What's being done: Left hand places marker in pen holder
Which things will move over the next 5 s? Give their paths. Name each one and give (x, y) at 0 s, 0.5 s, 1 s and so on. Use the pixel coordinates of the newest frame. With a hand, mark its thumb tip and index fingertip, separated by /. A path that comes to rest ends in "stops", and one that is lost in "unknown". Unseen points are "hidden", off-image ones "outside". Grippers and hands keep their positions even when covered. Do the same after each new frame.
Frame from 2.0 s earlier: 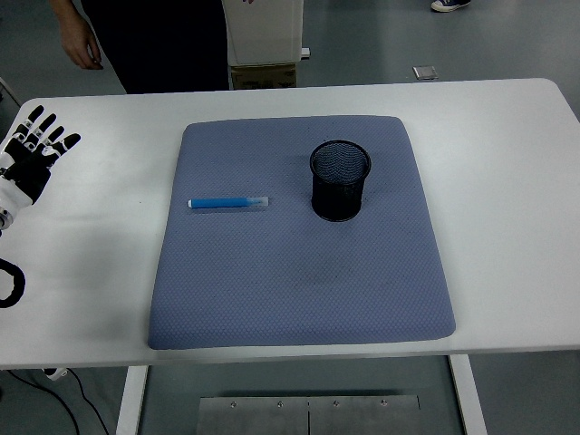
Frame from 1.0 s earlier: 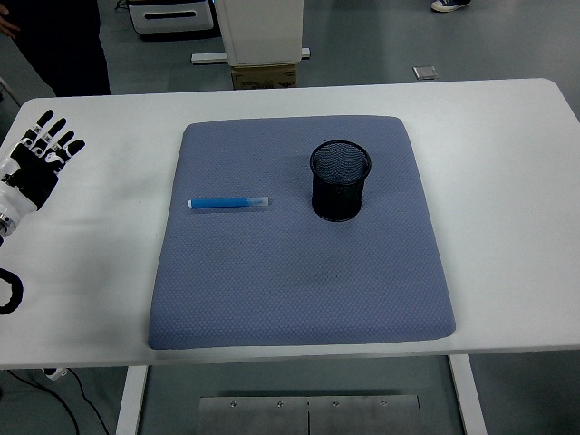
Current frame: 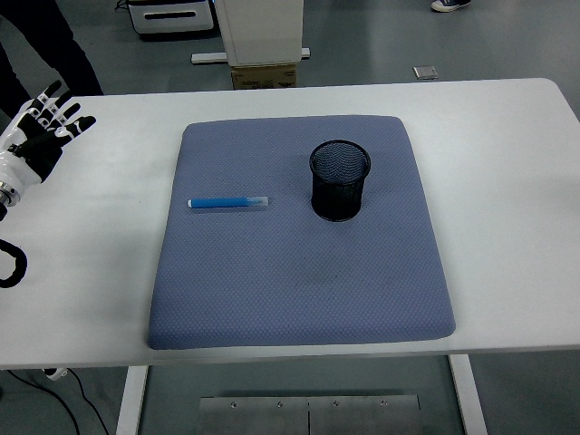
black and white robot hand: (94, 119)/(60, 82) (143, 120)/(119, 68) (190, 139)/(184, 77) (214, 176)/(231, 106) (220, 198)/(250, 131) (223, 205)/(256, 140) (208, 215)/(244, 155) (206, 227)/(254, 174) (219, 234)/(269, 181) (221, 237)/(273, 186) (223, 239)/(277, 190)

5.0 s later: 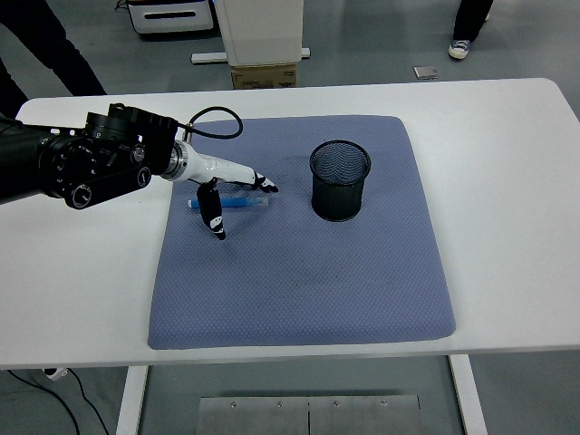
black and white robot hand: (223, 239)/(277, 190) (217, 237)/(269, 200) (220, 231)/(262, 206) (221, 226)/(252, 211) (220, 222)/(243, 215) (220, 221)/(239, 218) (219, 220)/(234, 221) (219, 220)/(236, 220) (219, 220)/(237, 219) (220, 217)/(238, 216) (221, 215)/(239, 214)

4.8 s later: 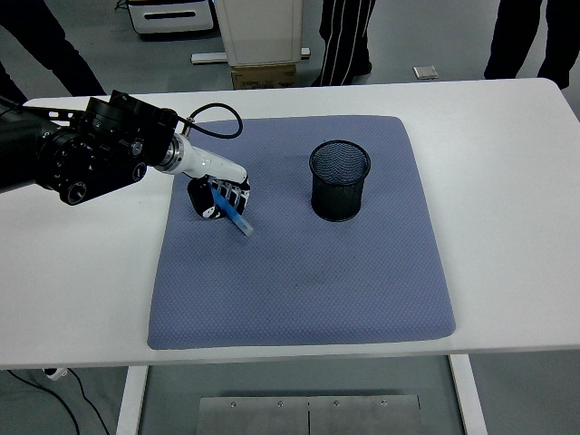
blue marker: (227, 208) (227, 208) (227, 210) (227, 213) (226, 216) (224, 217) (224, 218) (224, 219) (225, 219) (228, 211) (244, 189)
black and white robot hand: (220, 215)/(238, 214) (222, 215)/(241, 213) (223, 217)/(242, 214) (223, 217)/(241, 217) (223, 218)/(243, 218) (225, 226)/(250, 221) (224, 226)/(248, 224) (224, 226)/(245, 227) (224, 226)/(243, 228) (226, 218)/(246, 219) (242, 196)/(263, 197)

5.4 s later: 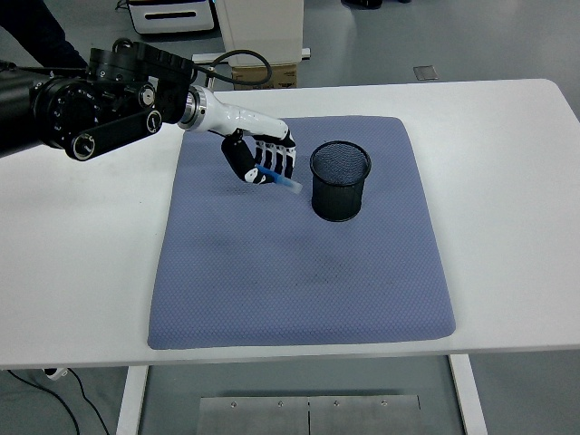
blue marker: (267, 173) (319, 155) (381, 153) (382, 145) (386, 138) (388, 138) (370, 159) (350, 177) (344, 179) stops
black and white robot hand: (265, 179)/(287, 179) (312, 160)/(338, 156) (372, 158)/(397, 153) (374, 151)/(398, 144) (378, 145)/(401, 133) (379, 146)/(401, 129) (370, 155)/(393, 130) (381, 142)/(409, 101) (351, 114)/(361, 48) (266, 104)/(248, 36) (169, 108)/(131, 62)

